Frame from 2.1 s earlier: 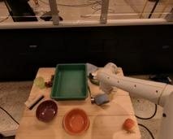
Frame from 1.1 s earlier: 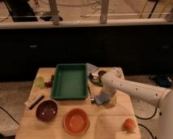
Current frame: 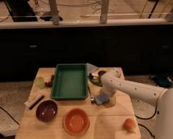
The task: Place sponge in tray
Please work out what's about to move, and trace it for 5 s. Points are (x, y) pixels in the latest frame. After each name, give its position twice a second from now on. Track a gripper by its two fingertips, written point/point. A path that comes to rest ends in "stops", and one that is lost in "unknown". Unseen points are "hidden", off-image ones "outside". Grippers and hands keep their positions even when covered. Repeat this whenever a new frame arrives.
blue sponge: (102, 99) (102, 101) (102, 102) (102, 100) (100, 98) (99, 96) (97, 94) (96, 93) (94, 92) (92, 91) (90, 90)
robot's right gripper: (113, 104)/(102, 93) (108, 102)/(104, 98) (106, 99)/(105, 98) (105, 97)/(105, 96) (103, 95)/(102, 94) (104, 95)/(99, 91) (100, 92)/(98, 89) (98, 89)/(97, 88) (95, 86)/(94, 85) (93, 84)/(91, 83) (89, 83)/(88, 82)

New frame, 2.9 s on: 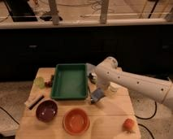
blue sponge: (98, 94) (96, 93) (94, 92) (92, 91) (91, 90) (89, 89) (87, 88) (85, 87) (84, 86) (82, 85) (80, 84)
robot's right gripper: (101, 93)/(98, 90) (99, 90)/(97, 88) (96, 86)/(95, 85) (93, 84)/(92, 83) (90, 83)/(89, 82) (88, 82)/(87, 81) (87, 82)/(86, 81) (86, 82)/(85, 81) (85, 81)/(84, 81) (84, 81)/(83, 81) (82, 81)/(81, 80)

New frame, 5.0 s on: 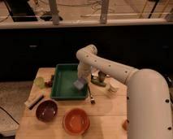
blue sponge: (80, 84) (80, 84) (80, 84) (79, 84) (79, 84) (79, 84) (78, 84) (78, 84) stops
robot's right gripper: (82, 81)/(81, 80) (81, 81)/(80, 80) (80, 81)/(79, 80) (80, 81)/(78, 80) (79, 81)/(78, 80) (79, 81)/(77, 80) stops

